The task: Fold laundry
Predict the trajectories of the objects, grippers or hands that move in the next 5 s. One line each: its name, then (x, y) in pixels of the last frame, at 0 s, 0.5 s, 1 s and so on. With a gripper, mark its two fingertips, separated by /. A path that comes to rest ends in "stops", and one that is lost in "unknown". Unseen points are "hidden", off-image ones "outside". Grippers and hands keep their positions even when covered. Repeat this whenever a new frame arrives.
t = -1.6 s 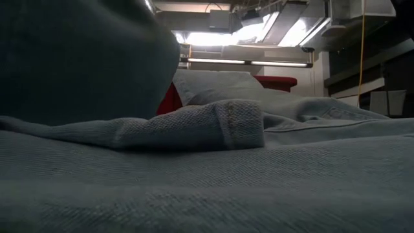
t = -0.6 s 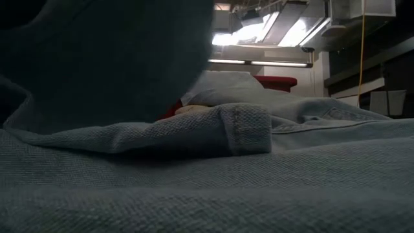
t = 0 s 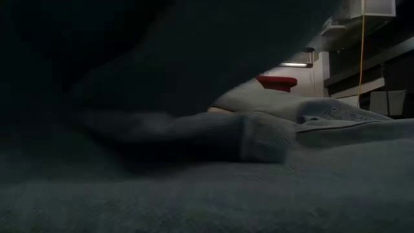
light blue jeans: (201, 123) (248, 117) (295, 111) (301, 110) (303, 110) (304, 110) (274, 140) (255, 157) (243, 154) (236, 150) (236, 150)
left gripper: outside outside (160, 8)/(159, 11) outside outside outside (126, 165)/(155, 155) (118, 171)/(151, 159) (195, 71)/(205, 76) (267, 4)/(261, 22) (288, 10)/(282, 30)

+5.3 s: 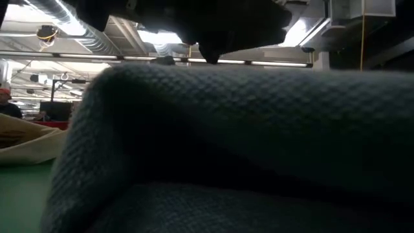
light blue jeans: (236, 150) (237, 140) (239, 130) (231, 131) (218, 138) (210, 142) (219, 151) (233, 165) (228, 165) (220, 165) (220, 165)
left gripper: (292, 16)/(285, 36) (251, 44)/(257, 52) (210, 73)/(228, 68) (206, 75)/(224, 66) (225, 59)/(235, 52) (209, 76)/(228, 70) (126, 142)/(177, 139) (98, 164)/(157, 165) (84, 170)/(144, 170) outside outside

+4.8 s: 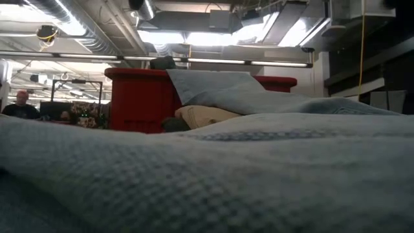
left gripper: outside (162, 72)/(179, 67) (162, 79)/(179, 75) (163, 84)/(179, 80) (178, 91)/(192, 90) (188, 80)/(199, 79) (196, 47)/(201, 45) (206, 24)/(209, 22) (208, 17)/(211, 15) stops
right gripper: outside (281, 27)/(289, 34) outside (319, 5)/(325, 10) (321, 32)/(327, 35) (315, 28)/(320, 31) (303, 12)/(308, 15) (247, 6)/(254, 10) (211, 19)/(216, 23) (207, 39)/(216, 41) (212, 43)/(216, 45)

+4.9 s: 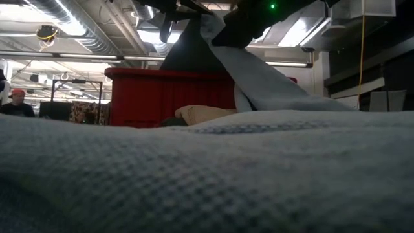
light blue jeans: (220, 159) (222, 151) (223, 146) (223, 146) (223, 146) (222, 145) (220, 143) (217, 141) (212, 137) (207, 133) (203, 140)
left gripper: (210, 16)/(213, 14) outside outside (154, 32)/(163, 29) (166, 65)/(178, 59) outside outside outside outside outside outside

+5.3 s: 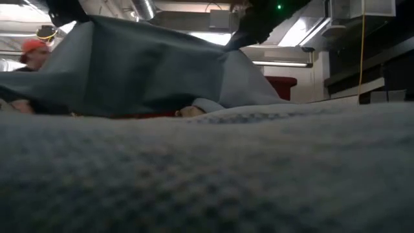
light blue jeans: (201, 144) (201, 146) (201, 146) (201, 146) (201, 146) (204, 146) (249, 107) stops
left gripper: (87, 23)/(91, 20) (96, 38)/(101, 35) (96, 38)/(101, 35) (95, 38)/(100, 35) (95, 38)/(100, 36) (92, 37)/(98, 34) (87, 4)/(92, 2) outside outside outside outside
right gripper: (223, 49)/(226, 52) (224, 54)/(228, 56) (227, 34)/(233, 36) (289, 39)/(298, 39) (382, 97)/(398, 100) (382, 116)/(398, 120) (398, 123)/(409, 129) outside outside outside outside

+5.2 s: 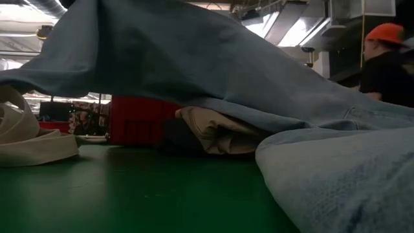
left gripper: outside outside outside (63, 14)/(81, 8) (55, 39)/(74, 33) (50, 78)/(73, 72) (55, 101)/(79, 93) (55, 107)/(76, 96) (55, 107)/(72, 97) (55, 103)/(67, 97) (55, 97)/(63, 95)
right gripper: outside (125, 4)/(139, 8) (129, 11)/(139, 16) (143, 6)/(150, 9) (150, 0)/(157, 1) stops

